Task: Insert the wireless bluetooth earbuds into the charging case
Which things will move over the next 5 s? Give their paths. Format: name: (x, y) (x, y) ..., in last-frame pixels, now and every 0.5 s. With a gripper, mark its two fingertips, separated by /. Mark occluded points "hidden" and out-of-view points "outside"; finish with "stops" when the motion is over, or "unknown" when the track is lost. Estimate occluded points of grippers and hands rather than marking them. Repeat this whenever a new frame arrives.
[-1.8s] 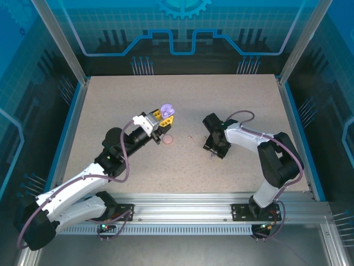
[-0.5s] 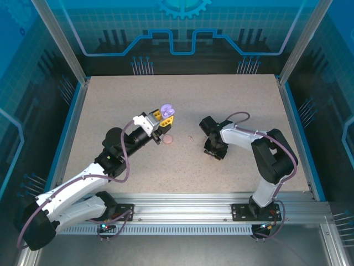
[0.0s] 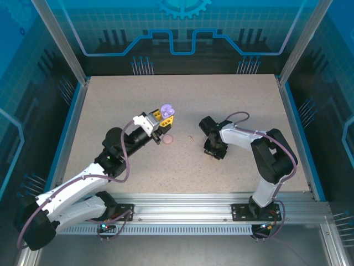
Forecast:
purple earbud: (211, 156) (211, 156) (211, 156) hidden hidden hidden hidden hidden hidden hidden (173, 110)
robot's right gripper: (211, 154)/(215, 156) (211, 155)/(214, 156) (207, 152)/(210, 153) (201, 138)/(203, 139) (200, 112)/(203, 111) (190, 98)/(193, 97) (175, 106)/(177, 104) (173, 106)/(175, 104) (172, 107)/(174, 105) (172, 109)/(174, 108) (174, 109)/(176, 108)

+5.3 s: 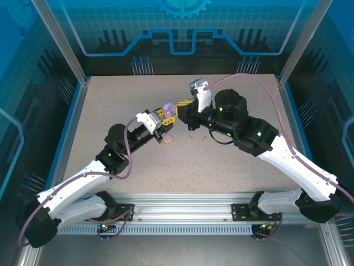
purple charging case: (169, 110) (169, 110) (169, 110) (169, 110) (169, 110) (169, 110) (170, 110) (170, 110) (173, 113) (171, 114) (163, 117)
robot's left gripper: (171, 111)/(175, 115) (172, 111)/(175, 115) (172, 111)/(175, 115) (172, 111)/(175, 115) (172, 111)/(175, 115) (172, 111)/(175, 115) (172, 111)/(175, 115) (172, 111)/(175, 115) (174, 112)/(177, 117) (173, 112)/(177, 116) (161, 119)/(165, 120)
robot's right gripper: (177, 106)/(179, 105) (172, 106)/(174, 105) (174, 105)/(176, 104) (174, 106)/(175, 105) (173, 108)/(174, 107) (172, 108)/(179, 105) (179, 99)/(191, 95) (170, 85)/(182, 82) (168, 98)/(178, 95) (188, 104)/(200, 103) (201, 129)/(213, 130)

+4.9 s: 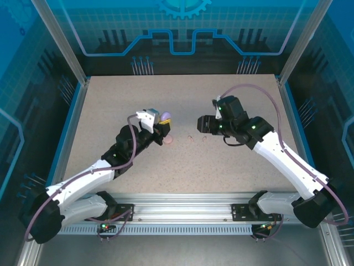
purple charging case: (165, 117) (153, 119) hidden hidden hidden (143, 125) stops
robot's left gripper: (166, 118)/(169, 120) (152, 123)/(155, 123) (148, 124)/(151, 123) (145, 128)/(148, 127) (142, 128)/(148, 126) (133, 125)/(146, 122) (123, 112)/(141, 108) (119, 103)/(137, 97) (117, 105)/(134, 98) (119, 113)/(133, 103) (121, 114)/(134, 103)
robot's right gripper: (200, 123)/(212, 124) (201, 134)/(212, 135) (201, 134)/(212, 135) (200, 132)/(211, 133) (198, 130)/(210, 131) (198, 128)/(210, 129) (196, 124)/(212, 125) (199, 124)/(218, 124) (182, 126)/(202, 125) (162, 132)/(181, 130) (158, 137)/(174, 133)

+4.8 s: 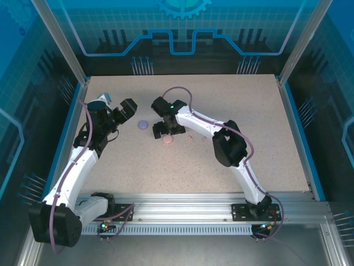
pink charging case: (168, 139) (168, 139) (168, 139) (172, 142) (178, 144) (178, 141) (178, 135) (178, 129) (176, 127) (175, 125) (173, 126)
robot's left gripper: (120, 114)/(133, 103) (121, 115)/(134, 104) (122, 116)/(135, 105) (123, 117)/(136, 107) (138, 121)/(152, 113) (141, 128)/(154, 117) (144, 133)/(156, 122) (146, 135)/(158, 124) (151, 135)/(163, 126) (158, 135)/(167, 129) (161, 134)/(168, 129)
robot's right gripper: (159, 136)/(176, 132) (161, 140)/(175, 136) (162, 140)/(174, 137) (167, 143)/(175, 141) (174, 145)/(182, 143) (172, 141)/(181, 141) (172, 132)/(180, 134) (172, 127)/(180, 129) (173, 126)/(180, 129) (172, 123)/(178, 128) (168, 124)/(174, 130)

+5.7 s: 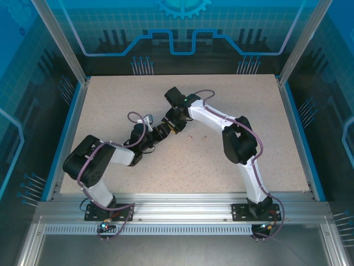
pink charging case: (170, 127) hidden hidden (168, 131) (176, 127) (183, 124) stops
robot's left gripper: (164, 130)/(170, 126) (165, 129)/(169, 127) (166, 129)/(168, 127) (167, 130)/(169, 129) (177, 126)/(179, 125) (183, 125)/(185, 124) stops
robot's right gripper: (166, 125)/(172, 130) (165, 125)/(171, 130) (164, 125)/(170, 131) (164, 118)/(175, 129) (193, 113)/(205, 124) (194, 118)/(206, 121) (189, 124)/(199, 126) (192, 125)/(201, 128) (195, 124)/(203, 127) (190, 123)/(196, 125) (189, 124)/(194, 125)

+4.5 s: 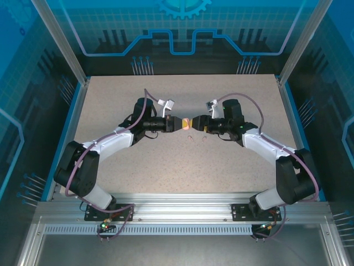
robot's left gripper: (185, 125)/(186, 125) (185, 125)/(186, 124) (185, 124)/(187, 123) (185, 123)/(186, 123) (184, 122)/(186, 122) (171, 115)/(180, 115) (170, 108)/(180, 110) (176, 119)/(182, 120) (181, 127)/(185, 127) (184, 128)/(187, 128) (185, 129)/(186, 129)
robot's right gripper: (190, 123)/(196, 125) (189, 124)/(194, 125) (189, 125)/(192, 126) (188, 123)/(190, 124) (188, 123)/(188, 123) (194, 121)/(194, 121) (197, 117)/(197, 117) (194, 125)/(194, 125) (190, 124)/(190, 124) stops

